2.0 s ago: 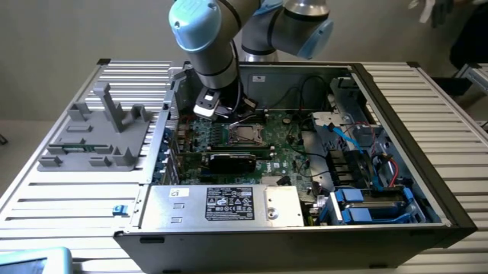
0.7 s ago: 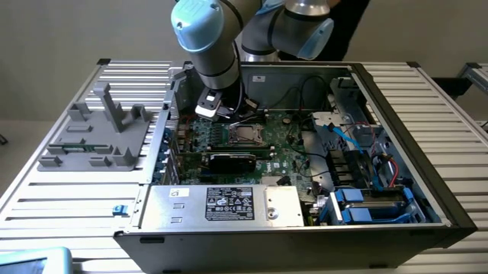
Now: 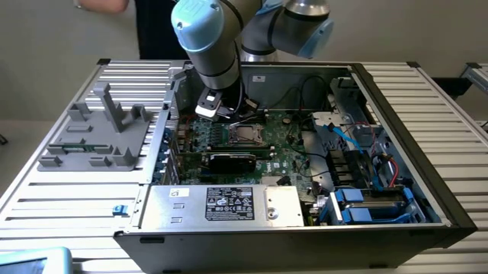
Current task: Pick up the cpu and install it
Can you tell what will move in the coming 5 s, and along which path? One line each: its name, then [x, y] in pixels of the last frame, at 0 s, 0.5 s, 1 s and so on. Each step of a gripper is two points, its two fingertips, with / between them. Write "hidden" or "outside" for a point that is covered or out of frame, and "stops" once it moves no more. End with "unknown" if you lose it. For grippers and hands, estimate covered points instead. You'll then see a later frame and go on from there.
gripper: [240, 119]/[240, 119] [240, 119]/[241, 119] [241, 119]/[241, 119] [241, 119]/[241, 119] [241, 120]/[242, 120] [243, 120]/[243, 120] [245, 120]/[245, 120] [247, 120]/[248, 120] stops

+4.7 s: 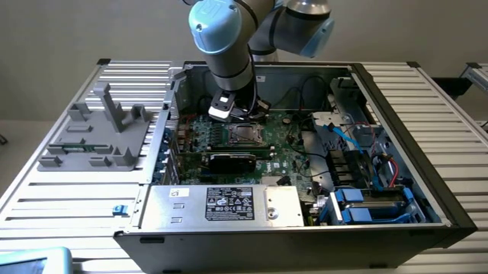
gripper: [249, 120]/[250, 120] [250, 120]/[250, 120] [250, 120]/[250, 120] [250, 120]/[250, 121] [249, 119]/[249, 119] [241, 118]/[241, 118] [233, 118]/[233, 118] stops

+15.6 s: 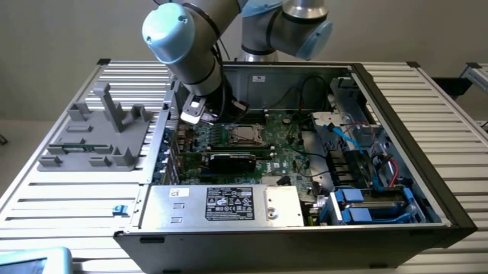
gripper: [233, 119]/[234, 119] [235, 119]/[236, 119] [236, 119]/[237, 119] [237, 119]/[238, 119] [240, 119]/[240, 119] [241, 120]/[241, 120] [241, 120]/[242, 120] [242, 120]/[242, 120] [243, 121]/[243, 121] stops

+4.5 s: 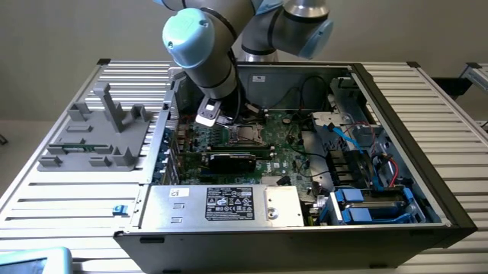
gripper: [245, 121]/[245, 121] [246, 121]/[246, 121] [247, 121]/[248, 121] [248, 121]/[248, 121] [246, 120]/[247, 120] [239, 119]/[239, 119] [233, 119]/[233, 119] stops

